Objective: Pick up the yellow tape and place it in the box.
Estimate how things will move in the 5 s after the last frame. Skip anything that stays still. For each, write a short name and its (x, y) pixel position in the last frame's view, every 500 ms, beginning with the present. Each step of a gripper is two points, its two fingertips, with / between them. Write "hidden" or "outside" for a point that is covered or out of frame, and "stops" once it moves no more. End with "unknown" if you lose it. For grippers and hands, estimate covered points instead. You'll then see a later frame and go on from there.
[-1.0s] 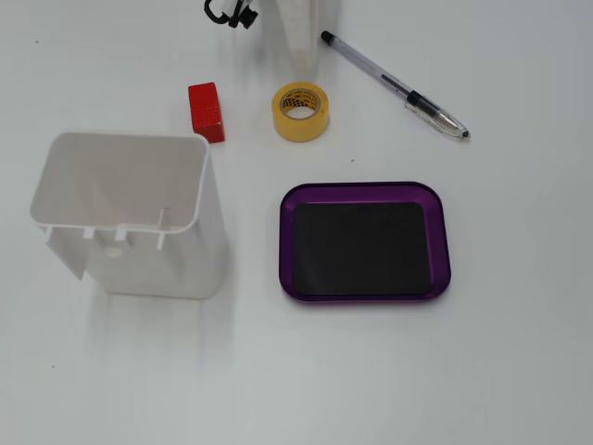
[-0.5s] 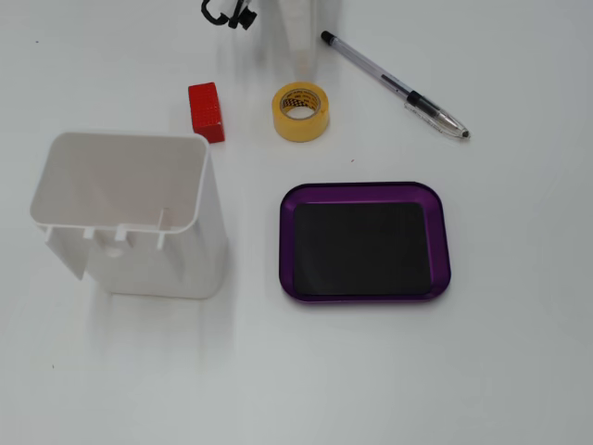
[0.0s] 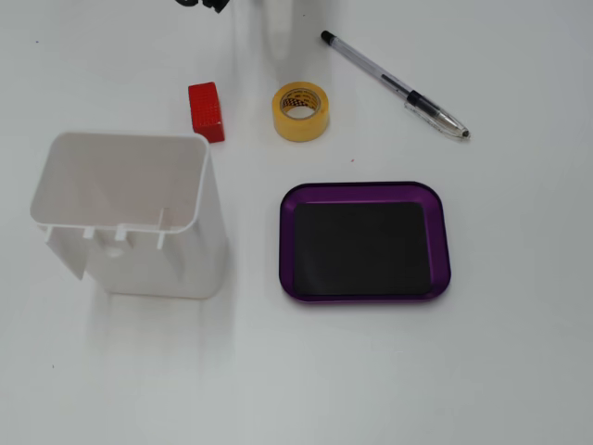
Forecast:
yellow tape roll: (300, 111) (300, 111) (300, 111) (304, 108) (307, 85) (308, 27) (346, 36) (377, 143) (380, 197) (377, 234) (377, 234)
white robot gripper: (281, 57)/(284, 52) (297, 67)/(297, 44) (304, 81)/(303, 58) (306, 102)/(306, 83) (305, 84)/(307, 72) (304, 25)/(306, 17) (343, 34)/(343, 26) (372, 141)/(371, 129) (382, 168)/(376, 150) (389, 170)/(375, 145) outside

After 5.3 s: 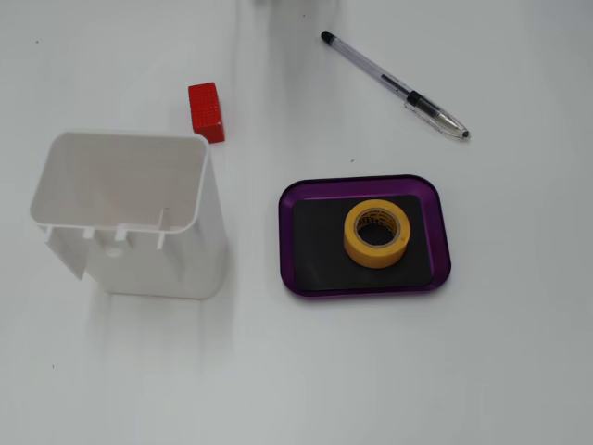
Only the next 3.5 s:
white robot gripper: outside (282, 56)/(284, 50) (281, 82)/(284, 77) (282, 77)/(285, 73) (284, 73)/(287, 69) stops

